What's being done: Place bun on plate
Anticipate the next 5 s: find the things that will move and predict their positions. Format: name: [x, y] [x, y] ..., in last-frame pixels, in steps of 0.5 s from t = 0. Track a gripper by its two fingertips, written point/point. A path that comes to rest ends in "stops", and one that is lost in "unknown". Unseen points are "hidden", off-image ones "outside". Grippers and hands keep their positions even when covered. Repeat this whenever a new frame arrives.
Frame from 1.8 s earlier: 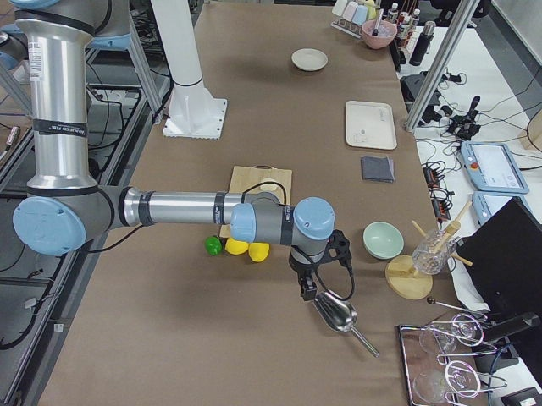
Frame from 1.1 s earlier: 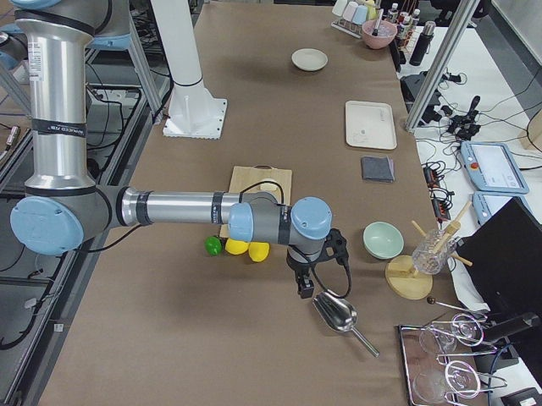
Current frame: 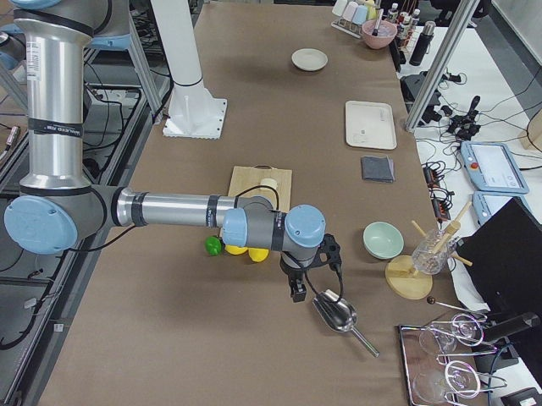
round cream plate: [309, 59] [309, 59] [309, 59] [309, 59] [309, 59] [309, 59] [309, 60] [308, 61] [308, 62] [304, 71] [300, 82]
robot's left gripper: outside outside outside outside [313, 16]/[310, 22] [314, 35]/[311, 41] [313, 43]/[310, 50] [310, 50]/[308, 56] [309, 55]/[309, 57] [311, 52]/[311, 52] [299, 70]/[300, 70]
robot's right gripper: [287, 265]/[294, 294] [284, 266]/[291, 296] [283, 260]/[290, 290] [285, 250]/[290, 279] [286, 245]/[293, 274] [286, 244]/[293, 272] [284, 241]/[292, 269] [284, 240]/[292, 266] [286, 238]/[293, 265] [293, 227]/[300, 253] [303, 185]/[308, 208]

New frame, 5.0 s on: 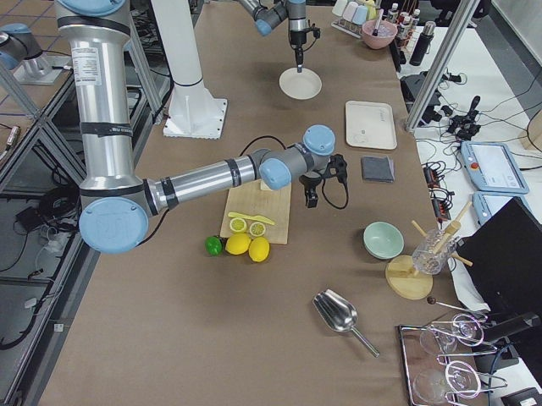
round cream plate: [300, 83] [296, 97] [292, 111] [290, 121] stops
small pale bun: [268, 184] [268, 184] [268, 184] [269, 184] [270, 181] [271, 179] [277, 159] [286, 126] [289, 123] stops
robot's left gripper: [298, 72]/[298, 73] [286, 102]/[286, 102] [287, 109]/[288, 109] [288, 106]/[289, 111] [288, 103]/[290, 110] [288, 103]/[290, 110] [296, 91]/[298, 97] [306, 55]/[308, 60] [306, 46]/[308, 51] stops
robot's right gripper: [303, 182]/[308, 205] [293, 158]/[297, 177] [280, 171]/[283, 190] [273, 176]/[276, 195] [270, 177]/[271, 195] [270, 183]/[270, 190] [279, 160]/[279, 162] [288, 126]/[288, 128] [289, 121]/[290, 123] [291, 122]/[292, 127] [291, 113]/[293, 126]

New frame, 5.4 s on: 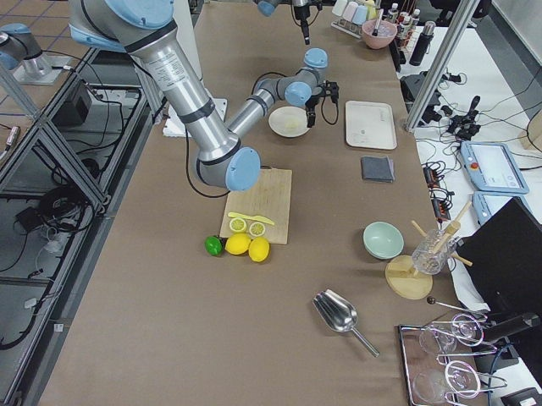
robot's left gripper: [305, 40]/[306, 45] [309, 14]/[306, 19] [296, 7]/[293, 11] [297, 3]/[294, 9] [301, 3]/[299, 9] [299, 4]/[297, 10] [299, 3]/[295, 10] stops
robot's right gripper: [306, 112]/[308, 128] [331, 165]/[339, 186] [317, 252]/[330, 278] [290, 292]/[300, 323] [278, 303]/[288, 335] [274, 303]/[284, 336] [271, 303]/[281, 335] [266, 304]/[276, 336] stops

